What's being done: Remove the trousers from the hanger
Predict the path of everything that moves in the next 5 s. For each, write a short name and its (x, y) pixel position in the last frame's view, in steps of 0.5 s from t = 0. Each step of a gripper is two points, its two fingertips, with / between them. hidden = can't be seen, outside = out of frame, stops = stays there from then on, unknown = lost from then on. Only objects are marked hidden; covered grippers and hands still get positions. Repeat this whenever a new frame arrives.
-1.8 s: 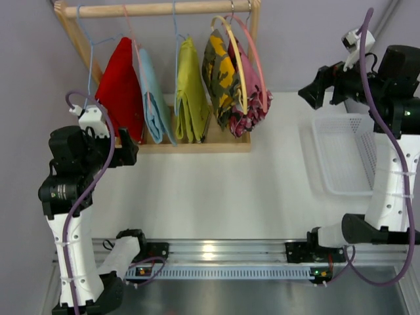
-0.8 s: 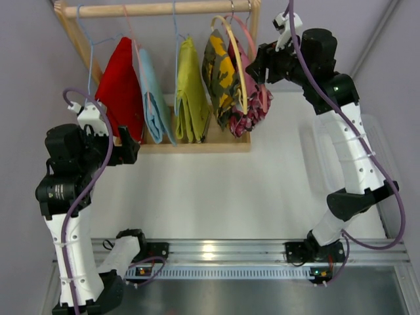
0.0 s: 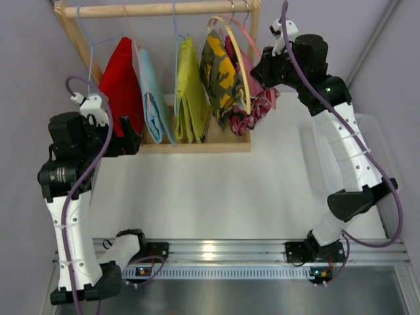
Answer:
pink camouflage trousers: (249, 92) (252, 91) (260, 100) (274, 125) (293, 152) (313, 155) (301, 147) (292, 150) (287, 152) (286, 151) (274, 138)
pink plastic hanger: (253, 56) (260, 59) (270, 68) (289, 94) (311, 123) (324, 131) (320, 124) (316, 126) (313, 129) (311, 131) (291, 116)
yellow and green camouflage trousers: (219, 79) (222, 86) (225, 92) (227, 88) (228, 83) (227, 96) (229, 88) (228, 84) stops
cream yellow plastic hanger: (234, 61) (236, 65) (238, 68) (235, 69) (229, 71) (223, 71) (226, 66) (226, 67) (228, 69) (231, 72) (230, 68)
robot's left gripper: (114, 139)/(140, 139) (112, 131)/(139, 131) (114, 125)/(141, 126) (124, 108)/(148, 113) (150, 73)/(170, 79) (244, 81)/(260, 97) (292, 103)/(310, 105) (313, 122)/(330, 118) (324, 119)/(327, 118) (325, 127)/(326, 127) (305, 110)/(306, 110)
robot's right gripper: (251, 72)/(253, 72) (258, 72)/(260, 72) (265, 83)/(267, 82) (288, 119)/(289, 118) (316, 143)/(318, 143) (321, 147)/(322, 147) (316, 142)/(318, 142) (310, 141)/(312, 141) (303, 146)/(305, 146) (316, 142)/(343, 137) (321, 163)/(352, 159)

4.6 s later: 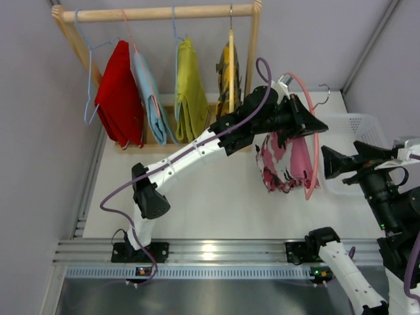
pink camouflage trousers: (285, 151) (270, 133) (276, 131) (277, 132) (277, 132) (273, 133) stops
pink plastic hanger: (310, 131) (284, 110) (287, 109) (287, 109) (287, 110) (287, 109) (286, 108) (286, 107) (285, 107) (285, 106) (284, 110)
yellow and green camouflage trousers: (228, 85) (228, 83) (223, 95) (226, 93) (228, 91) stops
cream yellow plastic hanger: (231, 72) (230, 67) (214, 64) (222, 67) (231, 71) stops
robot's left gripper: (324, 127)/(325, 126) (300, 105)/(301, 104) (302, 102)/(303, 101) (303, 103)/(303, 102) (303, 102)/(303, 102) (303, 102)/(303, 101) (303, 102)/(303, 101) (301, 100)/(302, 99) stops
robot's right gripper: (323, 144)/(352, 141) (315, 171)/(345, 164) (284, 184)/(305, 166) (280, 182)/(300, 165) (275, 177)/(293, 159) (273, 172)/(292, 154) (271, 166)/(290, 148) (272, 157)/(293, 140) (270, 162)/(290, 143) (273, 152)/(294, 135) (286, 150)/(286, 150)

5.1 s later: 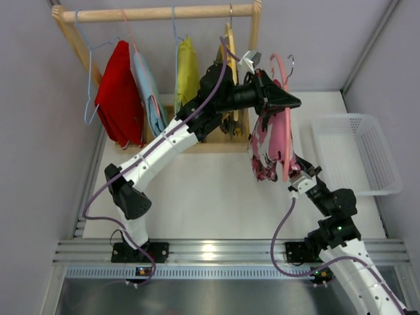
pink camouflage trousers: (272, 136) (268, 136) (285, 136) (285, 135) (310, 116) (362, 99) (380, 118) (365, 118) (360, 132) (348, 144) (342, 152)
pink plastic hanger: (283, 112) (269, 117) (270, 127) (263, 136) (259, 142) (252, 159) (254, 158) (257, 147) (258, 140) (259, 134) (257, 124)
cream yellow plastic hanger: (232, 68) (211, 60) (221, 68) (220, 64) (218, 66) (218, 66) (220, 66) stops
robot's left gripper: (298, 101)/(299, 101) (284, 111)/(284, 111) (284, 123)/(284, 122) (275, 139)/(276, 139) (272, 143)/(272, 143) (265, 165)/(265, 165) (267, 163)/(268, 164) (269, 157)/(269, 157) (270, 150)/(270, 150) (273, 146)/(273, 146) (269, 134)/(269, 134)
robot's right gripper: (288, 152)/(288, 152) (295, 142)/(295, 142) (314, 121)/(314, 121) (331, 101)/(331, 101) (360, 83)/(360, 83) outside outside outside outside (396, 107)/(396, 107) (363, 143)/(366, 143)

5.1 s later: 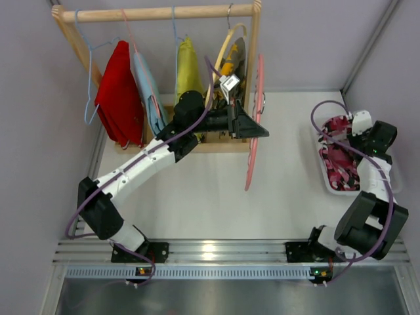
pink plastic hanger: (256, 121) (255, 120) (255, 120) (256, 120) (256, 120) (254, 119) (250, 122) (247, 115) (248, 93) (247, 77) (246, 68)
robot's left gripper: (268, 133)/(269, 133) (267, 131)/(268, 131) (267, 128)/(268, 128) (268, 127)/(268, 127) (268, 127)/(268, 127) (265, 128)/(266, 128) (242, 126)/(242, 136) (225, 112)/(226, 123) (206, 97)/(208, 109) (203, 94)/(206, 104) (202, 93)/(204, 102)
robot's right gripper: (357, 148)/(363, 147) (357, 144)/(385, 138) (311, 136)/(333, 120) (261, 150)/(269, 139) (245, 143)/(250, 136) (244, 145)/(245, 143) (249, 158)/(249, 158) (244, 145)/(244, 145) (244, 106)/(244, 106) (245, 80)/(245, 80) (244, 60)/(244, 60)

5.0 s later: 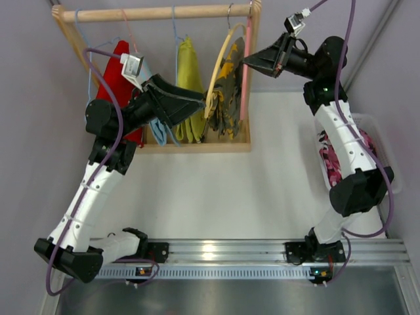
yellow and green camouflage trousers: (227, 89) (227, 89) (227, 89) (227, 88) (227, 86) (227, 84) (229, 79) (226, 75) (216, 76) (204, 99) (202, 117)
cream yellow plastic hanger: (220, 67) (221, 67) (222, 68) (222, 68) (222, 66) (221, 64) (221, 61) (218, 58) (203, 61) (189, 81) (190, 98)
robot's left gripper: (202, 93)/(204, 102) (199, 92)/(202, 98) (192, 81)/(198, 86) (182, 68)/(201, 76) (209, 66)/(234, 77) (215, 74)/(230, 80) (219, 71)/(222, 72) (213, 66)/(216, 67) (198, 69)/(201, 70) (179, 93)/(182, 94) (188, 108)/(191, 108)
robot's right gripper: (244, 60)/(244, 60) (245, 61)/(245, 62) (253, 70)/(256, 81) (285, 85)/(306, 82) (301, 92)/(329, 86) (298, 99)/(325, 92) (300, 102)/(328, 93) (298, 104)/(325, 95) (295, 108)/(321, 99) (283, 117)/(306, 106) (241, 128)/(264, 112)

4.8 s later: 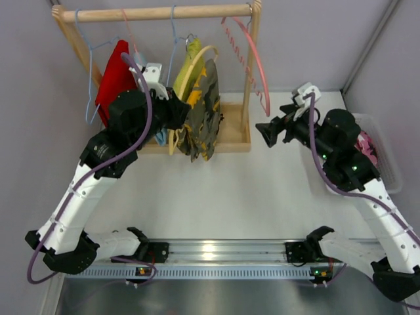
pink plastic hanger: (251, 62) (238, 64) (235, 61) (241, 65) (249, 65) (251, 60) (252, 59) (251, 62) (249, 64) (245, 66) (244, 66)
yellow and green camouflage trousers: (200, 113) (205, 125) (205, 126) (204, 126) (204, 122) (205, 125) (205, 125) (206, 126) (206, 126) (203, 124) (202, 124)
cream yellow plastic hanger: (187, 96) (195, 103) stops
robot's left gripper: (186, 105)/(189, 105) (195, 110)/(198, 111) (195, 110)/(198, 110) (197, 112)/(200, 112) (196, 109)/(199, 110) (196, 111)/(199, 111) stops
robot's right gripper: (257, 124)/(279, 109) (206, 140)/(228, 121) (197, 150)/(218, 131) (193, 150)/(215, 134) (198, 131)/(211, 123) (199, 137)/(219, 121) (205, 139)/(218, 127) (208, 143)/(221, 130) (210, 148)/(223, 134) (202, 142)/(221, 128) (199, 142)/(220, 127)

